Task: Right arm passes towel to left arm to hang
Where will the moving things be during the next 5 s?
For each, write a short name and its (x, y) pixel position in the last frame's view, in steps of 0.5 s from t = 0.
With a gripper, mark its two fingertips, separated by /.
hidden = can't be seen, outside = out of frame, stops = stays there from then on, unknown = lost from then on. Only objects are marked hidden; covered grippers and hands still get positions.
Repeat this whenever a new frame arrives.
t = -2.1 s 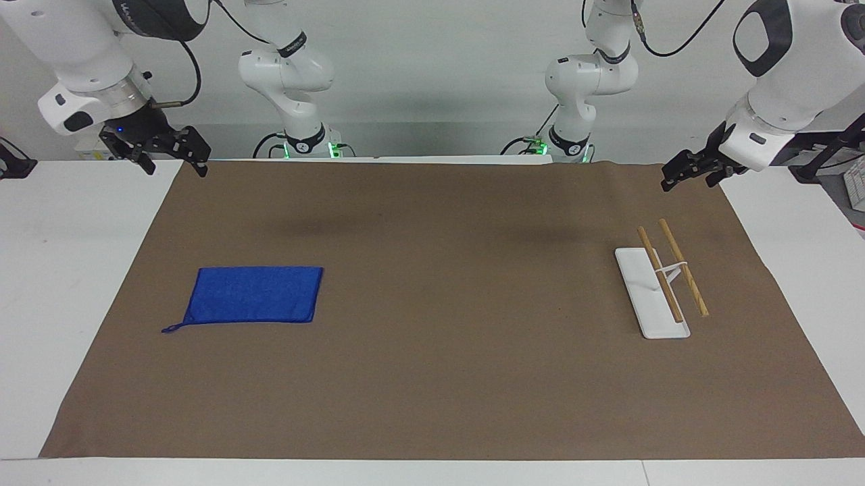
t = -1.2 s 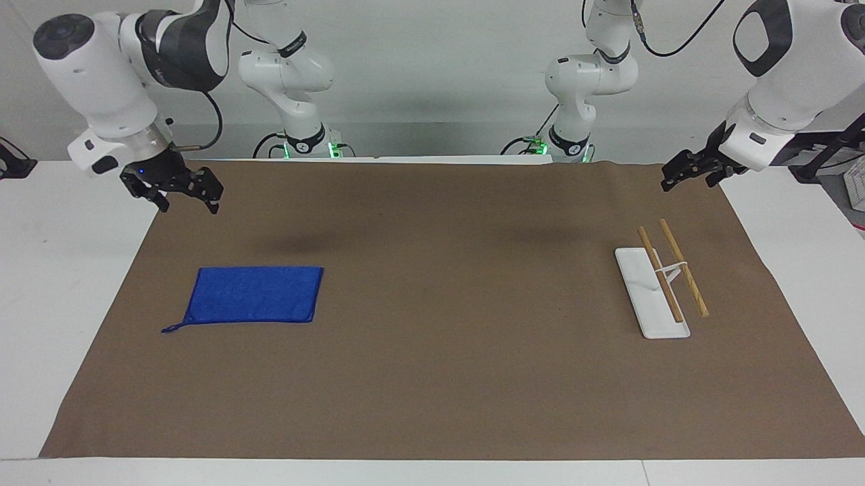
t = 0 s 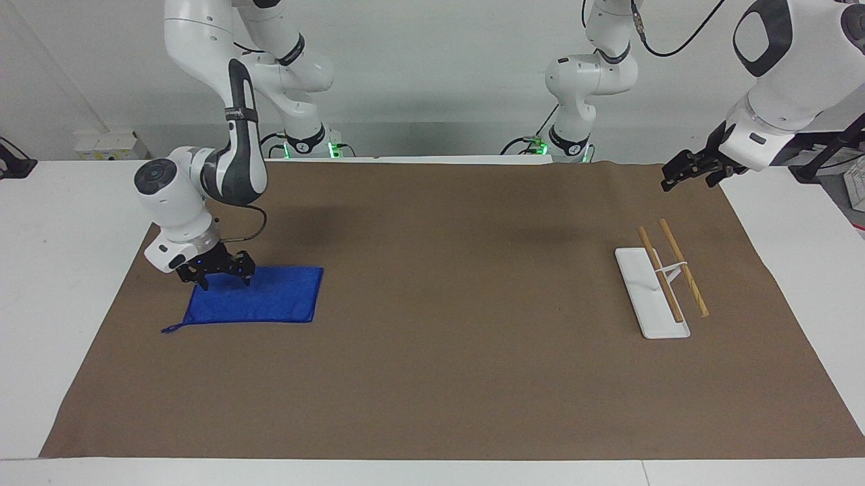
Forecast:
blue towel: (254, 294) (254, 294) (254, 294) (280, 293) (318, 276) (417, 242) (505, 219) (557, 207) (572, 203) stops
robot's left gripper: (668, 187)/(709, 182) (668, 187)/(709, 182) (668, 187)/(709, 182) (668, 187)/(709, 182) (669, 188)/(710, 182) (639, 212)/(654, 191) (611, 230)/(601, 200) (598, 230)/(583, 199) (589, 230)/(577, 208) (584, 224)/(584, 223) (586, 225)/(586, 224)
robot's right gripper: (209, 290)/(247, 286) (214, 295)/(250, 291) (229, 296)/(236, 295) (252, 285)/(254, 285) (322, 256)/(324, 256) (417, 225)/(419, 227) (502, 205)/(503, 206) (557, 188)/(558, 189) (569, 185)/(571, 186) stops

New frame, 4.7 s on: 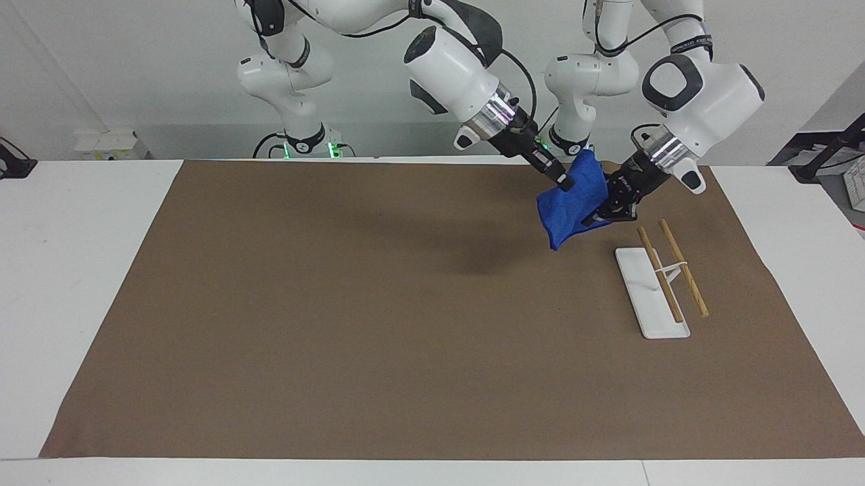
blue towel: (573, 203) (572, 203) (577, 216) (585, 250) (594, 259) (629, 257) (657, 263) (671, 274) (681, 279) (692, 285) (694, 288)
robot's left gripper: (585, 225)/(585, 224) (587, 225)/(586, 224) (587, 225)/(587, 225) (604, 235)/(604, 234) (615, 239)/(615, 238) (645, 250)/(645, 250) (684, 259)/(685, 259) (697, 270)/(697, 270) (717, 280)/(716, 279) (747, 275)/(746, 274) (746, 272)/(746, 272)
robot's right gripper: (569, 185)/(571, 186) (569, 185)/(571, 186) (563, 183)/(573, 190) (541, 191)/(568, 197) (428, 234)/(467, 233) (292, 221)/(337, 223) (203, 195)/(251, 198) (157, 189)/(207, 189) stops

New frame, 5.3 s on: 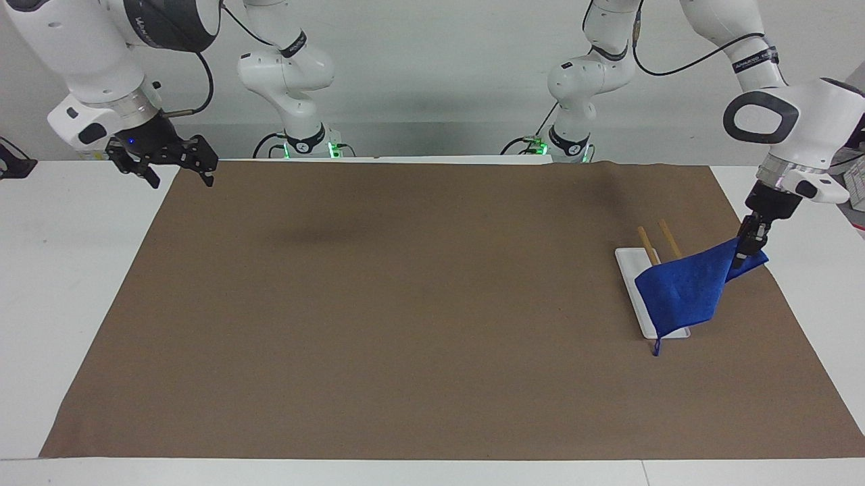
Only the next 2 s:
blue towel: (689, 288) (679, 289) (671, 292) stops
robot's left gripper: (735, 265)/(735, 264) (718, 257)/(719, 256) (722, 255)/(736, 247) (739, 219)/(766, 210) (683, 177)/(727, 172)

